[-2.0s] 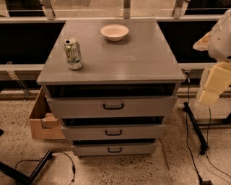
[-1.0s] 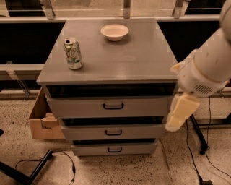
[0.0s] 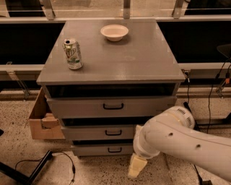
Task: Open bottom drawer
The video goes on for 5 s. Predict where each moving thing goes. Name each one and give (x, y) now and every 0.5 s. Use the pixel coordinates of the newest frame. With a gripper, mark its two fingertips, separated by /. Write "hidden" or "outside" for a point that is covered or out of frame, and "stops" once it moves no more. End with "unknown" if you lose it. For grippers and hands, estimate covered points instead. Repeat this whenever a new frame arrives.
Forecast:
robot gripper with yellow fingers: (132, 176)/(137, 126) (125, 175)/(132, 130) (124, 173)/(130, 129) (126, 175)/(127, 136) (132, 177)/(131, 142) (133, 177)/(130, 143) (133, 177)/(130, 144) (134, 174)/(131, 143) (134, 172)/(130, 142) (134, 170)/(130, 142) (135, 169)/(131, 142)

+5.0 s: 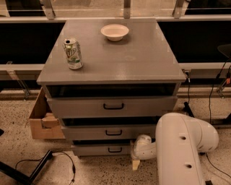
robot gripper with yellow fingers: (135, 169)/(131, 142) (131, 166)/(129, 143) (129, 162)/(129, 145) (130, 159)/(129, 147) (130, 157)/(129, 148) (130, 157)/(129, 151) (130, 158)/(130, 153) (130, 158)/(129, 153) (129, 166)/(129, 152) (129, 171)/(129, 149) (130, 172)/(129, 148)

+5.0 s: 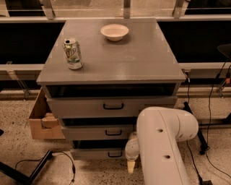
gray drawer with black handle: (114, 151) (114, 152) (114, 154) (114, 154) (114, 155) (114, 158) (114, 159) (114, 158) (114, 158) (114, 159) (113, 162)
robot gripper with yellow fingers: (130, 172)/(129, 148) (132, 173)/(130, 150) (133, 171)/(131, 155) (134, 167)/(132, 156) (134, 167)/(132, 159) (134, 171)/(133, 165) (134, 177)/(133, 167) (134, 183)/(132, 164) (134, 184)/(132, 163) (134, 184)/(133, 166) (135, 184)/(134, 175)

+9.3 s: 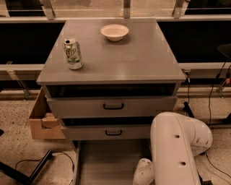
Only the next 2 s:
robot gripper with yellow fingers: (139, 184)/(137, 184) (139, 184)/(137, 184) (139, 184)/(137, 184) (141, 184)/(139, 184) (148, 184)/(144, 180)

